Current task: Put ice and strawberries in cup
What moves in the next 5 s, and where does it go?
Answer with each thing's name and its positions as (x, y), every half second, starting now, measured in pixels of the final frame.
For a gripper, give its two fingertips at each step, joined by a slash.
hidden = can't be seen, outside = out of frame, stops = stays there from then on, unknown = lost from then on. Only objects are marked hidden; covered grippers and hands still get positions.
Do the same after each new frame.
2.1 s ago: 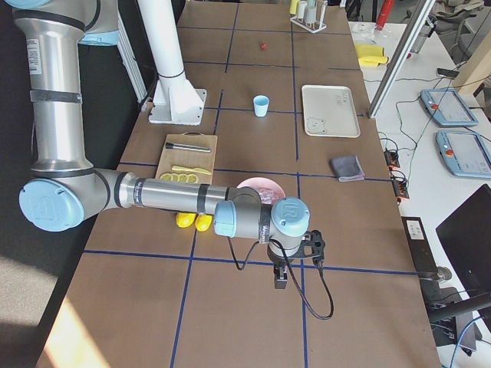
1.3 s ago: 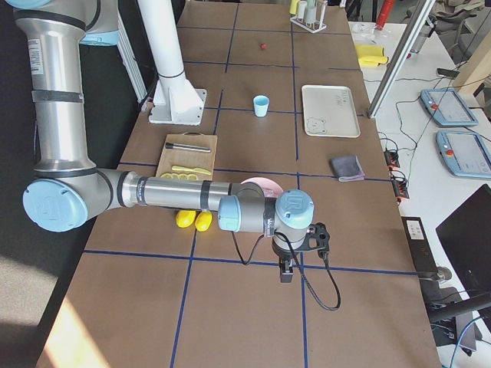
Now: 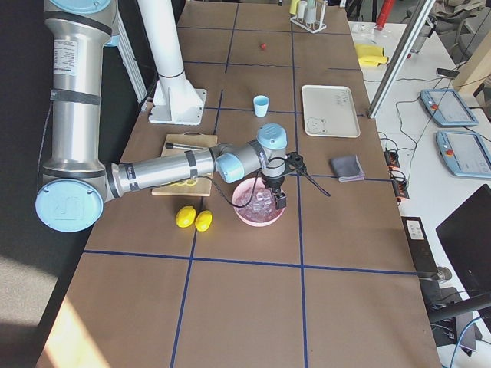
clear ice cube: (259, 209) (259, 209) (259, 209) (259, 209) (259, 209) (259, 209) (259, 209) (259, 209) (259, 209) (263, 181) (267, 151)
robot's right gripper: (269, 189)/(278, 208) (258, 189)/(268, 206) (252, 194)/(262, 211) (248, 199)/(258, 215) (249, 198)/(257, 213) (249, 197)/(258, 211) (250, 199)/(258, 212) (251, 202)/(257, 212) (254, 205)/(256, 210) (258, 201)/(260, 205) (266, 167)/(268, 172)

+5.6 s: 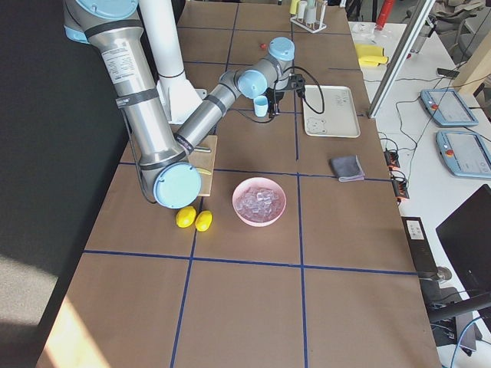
clear ice cube: (272, 117) (268, 104) (266, 99) (265, 97) hidden hidden hidden hidden hidden hidden hidden
robot's right gripper: (271, 116)/(272, 120) (265, 101)/(266, 105) (267, 95)/(268, 98) (263, 94)/(264, 97) (262, 92)/(263, 100) (262, 85)/(263, 100) (268, 101)/(270, 114) (272, 127)/(279, 140) (268, 155)/(279, 170) (258, 175)/(269, 190) (256, 182)/(266, 198)

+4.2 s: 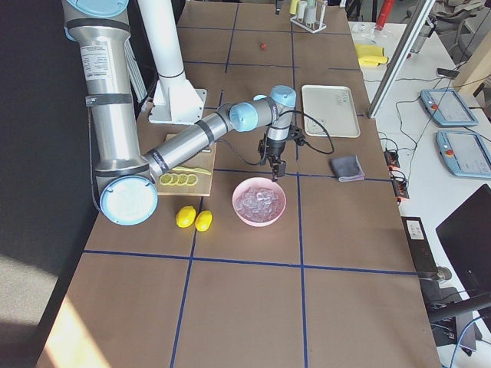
robot's right gripper: (264, 164)/(275, 179) (258, 178)/(268, 194) (255, 183)/(265, 198) (253, 187)/(263, 202) (252, 189)/(260, 202) (251, 191)/(258, 204) (252, 192)/(258, 202) (255, 191)/(261, 201) (256, 193)/(260, 202) (258, 194)/(261, 199) (257, 186)/(260, 192)

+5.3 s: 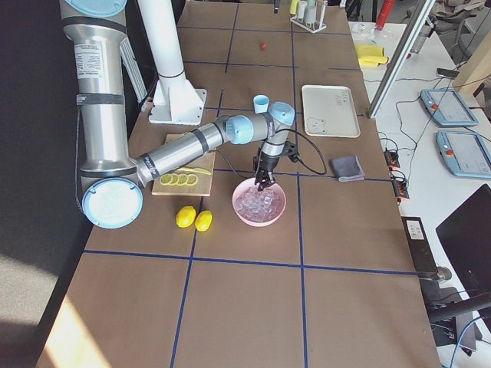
clear ice cube: (260, 189) (264, 153) (267, 118) (267, 100) (263, 99) hidden hidden hidden hidden hidden hidden
robot's right gripper: (261, 172)/(264, 178) (278, 127)/(280, 132) (272, 102)/(274, 107) (262, 93)/(263, 98) (259, 94)/(259, 98) (260, 93)/(261, 101) (269, 90)/(270, 105) (276, 125)/(281, 141) (270, 162)/(278, 180) (271, 183)/(280, 201) (268, 187)/(277, 204)

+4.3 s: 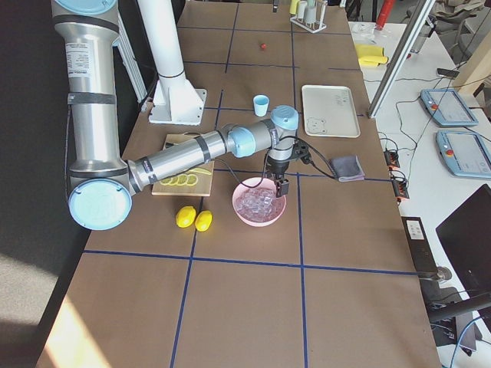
clear ice cube: (267, 202) (267, 202) (267, 202) (267, 202) (267, 202) (267, 202) (267, 202) (267, 202) (269, 187) (272, 169) (271, 145)
robot's right gripper: (269, 177)/(278, 195) (270, 186)/(279, 204) (265, 189)/(273, 207) (263, 192)/(271, 209) (262, 195)/(269, 209) (265, 194)/(270, 204) (265, 196)/(268, 203) (264, 197)/(268, 204) (264, 192)/(267, 199) (267, 168)/(271, 174) (275, 119)/(277, 125)

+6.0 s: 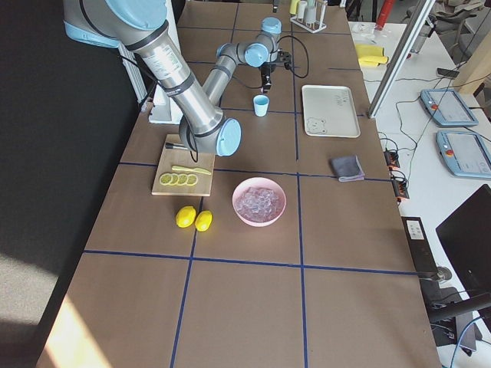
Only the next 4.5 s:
robot's left gripper: (273, 6)/(272, 13) (272, 7)/(272, 13) (272, 7)/(272, 13) (271, 11)/(271, 18) (264, 24)/(264, 33) (263, 34)/(263, 44) (262, 38)/(262, 47) stops
robot's right gripper: (263, 88)/(264, 93) (265, 92)/(266, 96) (263, 89)/(265, 98) (261, 84)/(262, 96) (268, 95)/(272, 109) (272, 99)/(276, 114) stops

